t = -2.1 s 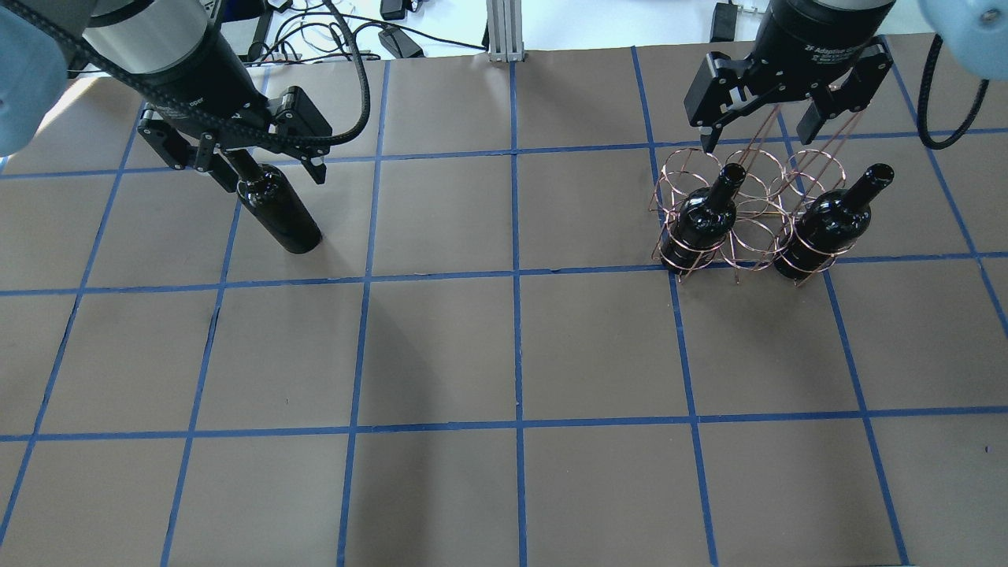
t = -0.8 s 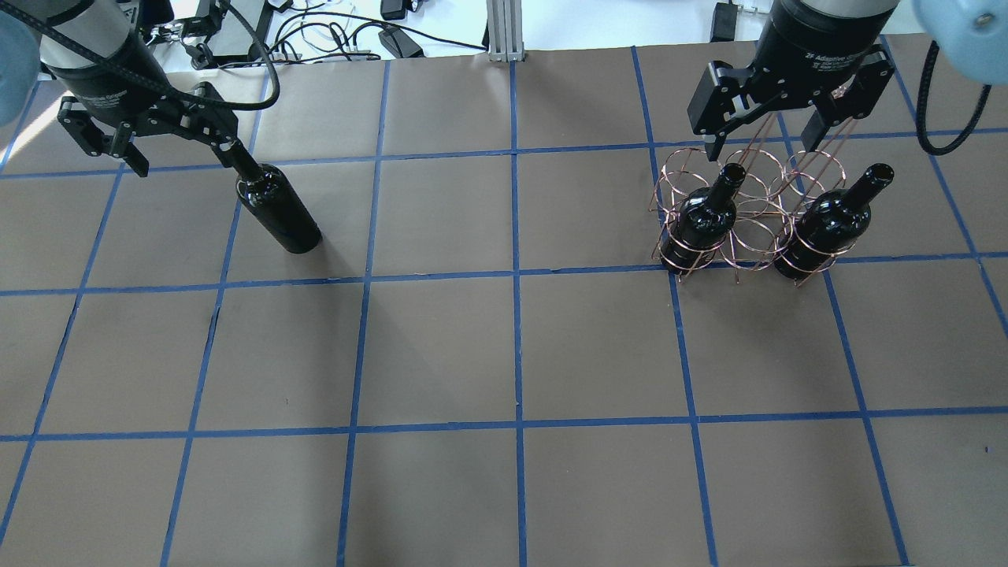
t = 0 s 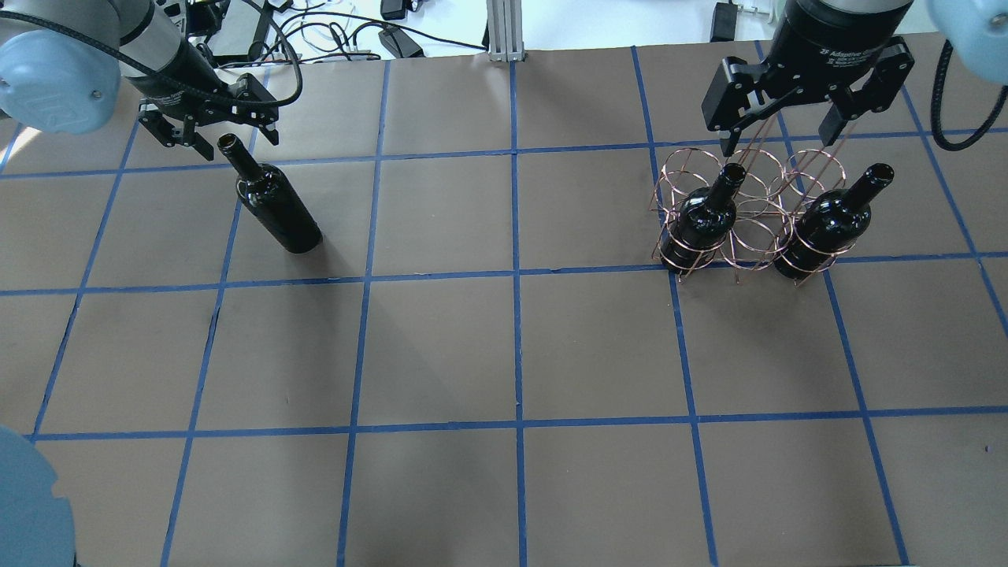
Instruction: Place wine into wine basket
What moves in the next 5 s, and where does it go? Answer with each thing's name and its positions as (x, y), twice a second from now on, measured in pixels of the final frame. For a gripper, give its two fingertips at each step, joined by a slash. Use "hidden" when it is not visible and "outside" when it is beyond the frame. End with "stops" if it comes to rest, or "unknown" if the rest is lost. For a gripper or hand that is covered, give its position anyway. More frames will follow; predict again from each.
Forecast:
dark wine bottle: (276, 203) (278, 204) (268, 208) (297, 220) (349, 265) (382, 299) (416, 334) (435, 359) (433, 358) stops
robot's left gripper: (214, 154)/(273, 139) (237, 161)/(262, 156) (222, 163)/(245, 160) (255, 167)/(279, 159) (308, 233)/(331, 219) (381, 304)/(404, 288) (384, 306)/(408, 291) (373, 312)/(419, 282) (349, 292)/(415, 248) (262, 243)/(342, 203) (220, 223)/(307, 206)
robot's right gripper: (727, 150)/(820, 140) (709, 150)/(799, 145) (707, 151)/(797, 146) (707, 151)/(797, 145) (706, 151)/(796, 146) (706, 152)/(796, 146) (707, 151)/(796, 146) (706, 151)/(795, 146) (702, 150)/(790, 145) (702, 145)/(788, 140) (678, 145)/(767, 145)

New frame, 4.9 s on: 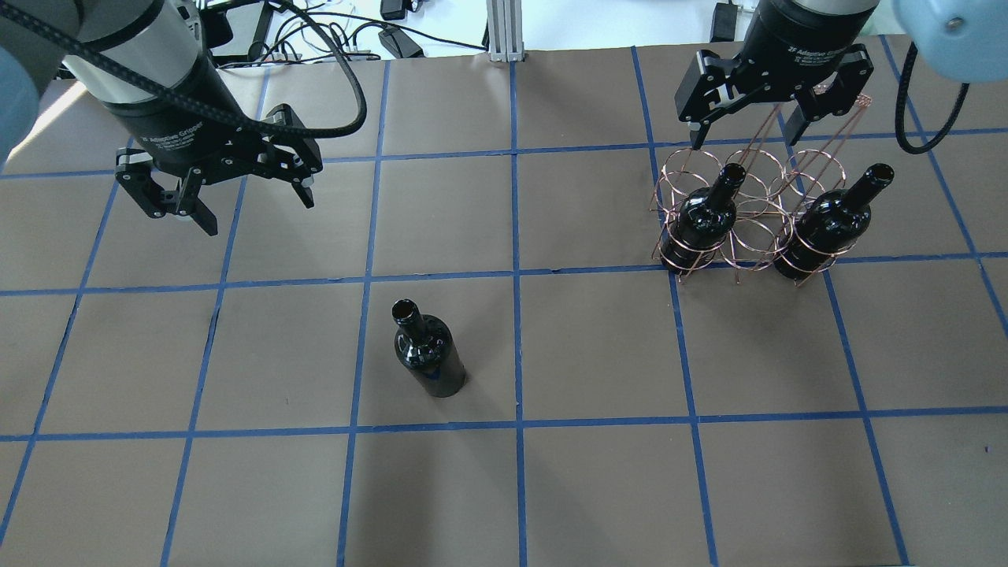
robot's left gripper: (220, 228)/(307, 202) (224, 211)/(310, 206) (227, 185)/(311, 182) (222, 183)/(307, 179) (218, 182)/(303, 177) (224, 184)/(309, 179) (225, 180)/(309, 174) (210, 176)/(296, 173) (199, 176)/(286, 175) stops
robot's right gripper: (696, 143)/(783, 140) (597, 168)/(687, 171) (484, 214)/(572, 219) (420, 240)/(503, 248) (387, 267)/(467, 276) (379, 295)/(456, 301) (387, 310)/(462, 317) (386, 312)/(460, 319) (392, 314)/(455, 321) (406, 318)/(441, 322) (408, 316)/(434, 318)

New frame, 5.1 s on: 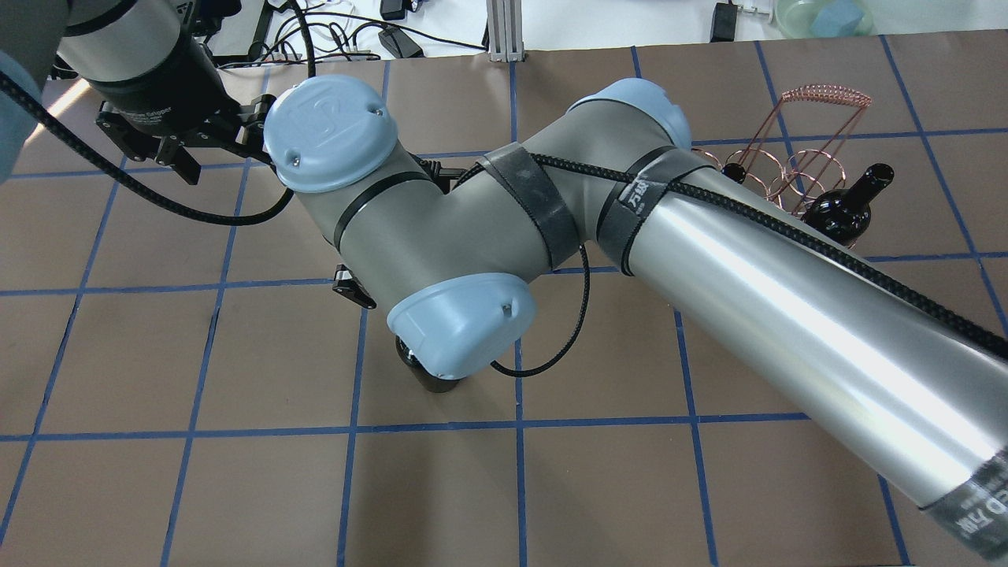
dark wine bottle: (428, 346) (450, 321) (545, 281) (669, 235) (744, 201) (795, 172) (804, 166) (804, 169) (798, 176) (792, 183) (781, 192)
robot's right gripper: (407, 314)/(432, 316) (421, 289)/(447, 291) (531, 235)/(561, 236) (670, 171)/(703, 171) (796, 137)/(829, 135) (823, 102)/(854, 100) (834, 94)/(865, 94) (832, 101)/(861, 101) (823, 107)/(852, 107) (818, 117)/(846, 117) (806, 125)/(832, 124)

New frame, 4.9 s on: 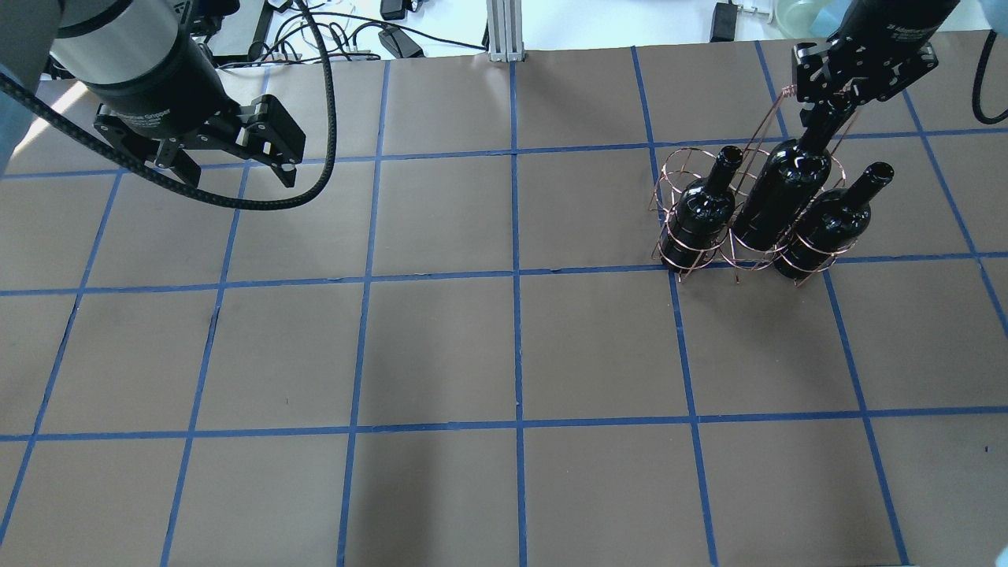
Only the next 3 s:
dark wine bottle: (784, 187) (774, 204) (772, 211) stops
robot's left gripper: (202, 180)/(289, 179) (201, 180)/(289, 179) (202, 180)/(289, 177) (208, 177)/(295, 171) (213, 174)/(299, 168) (228, 180)/(312, 173) (226, 180)/(310, 172)
robot's right gripper: (809, 120)/(836, 120) (798, 144)/(824, 144) (794, 158)/(820, 158) (793, 143)/(841, 142) (766, 113)/(854, 110) (663, 142)/(753, 134) (714, 125)/(805, 117)

